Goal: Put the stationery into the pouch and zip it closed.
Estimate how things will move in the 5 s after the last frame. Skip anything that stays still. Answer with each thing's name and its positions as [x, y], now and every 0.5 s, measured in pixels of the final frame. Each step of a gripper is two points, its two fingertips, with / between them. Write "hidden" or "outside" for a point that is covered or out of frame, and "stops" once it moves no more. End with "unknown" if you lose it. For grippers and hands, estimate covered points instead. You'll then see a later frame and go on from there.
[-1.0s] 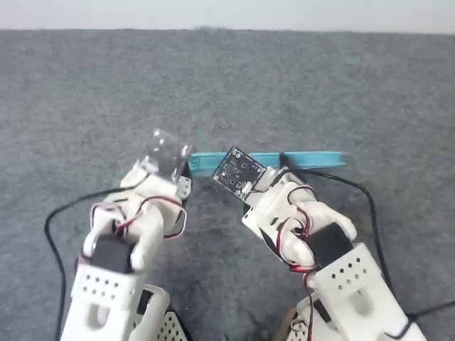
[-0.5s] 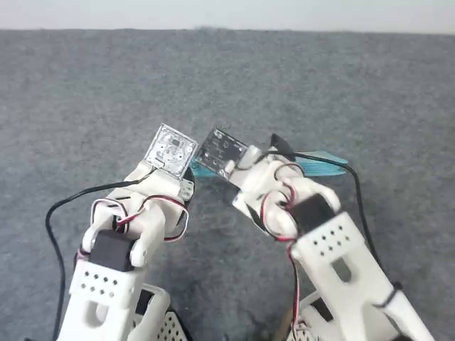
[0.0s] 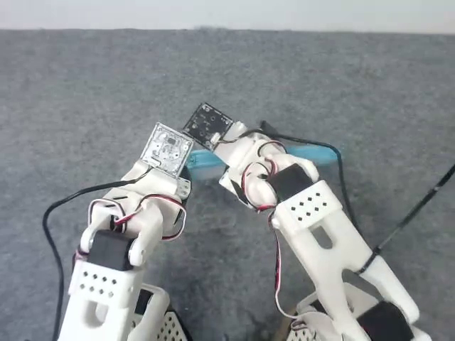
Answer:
translucent pouch with blue trim: [263, 161] [262, 161] [262, 165] [261, 171] [262, 184] [262, 199] [259, 196] [258, 175] [263, 173] [271, 176] [287, 174]
left gripper: [178, 158]/[184, 160] [178, 158]/[184, 160] [176, 158]/[182, 160] [176, 158]/[181, 160] [169, 156]/[175, 158] [170, 158]/[176, 160] [170, 160]/[176, 163] [169, 162]/[175, 164] [179, 165]/[185, 168] [191, 169]/[198, 172] [211, 168]/[217, 172]
right gripper: [215, 156]/[262, 121] [203, 159]/[240, 117] [198, 163]/[209, 149] [197, 164]/[202, 158] [210, 183]/[215, 177] [229, 205]/[235, 188] [246, 203]/[261, 168] [268, 168]/[297, 131] [284, 149]/[318, 119] [297, 134]/[336, 114] [284, 149]/[313, 136]

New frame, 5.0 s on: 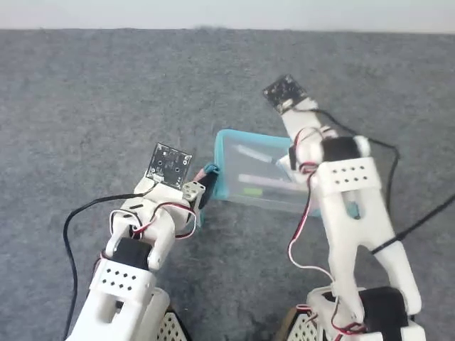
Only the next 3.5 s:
translucent pouch with blue trim: [287, 174] [274, 175] [287, 178] [290, 181] stops
left gripper: [211, 168]/[217, 172] [198, 173]/[204, 175] [213, 178]/[218, 182] [213, 179]/[224, 186] [156, 154]/[193, 168] [149, 154]/[186, 165] [151, 163]/[167, 164] [159, 197]/[171, 200]
right gripper: [284, 149]/[313, 136] [267, 161]/[293, 147] [270, 161]/[296, 147] [272, 162]/[298, 148] [274, 164]/[301, 151] [283, 169]/[308, 157] [300, 191]/[322, 183] [306, 208]/[323, 202]

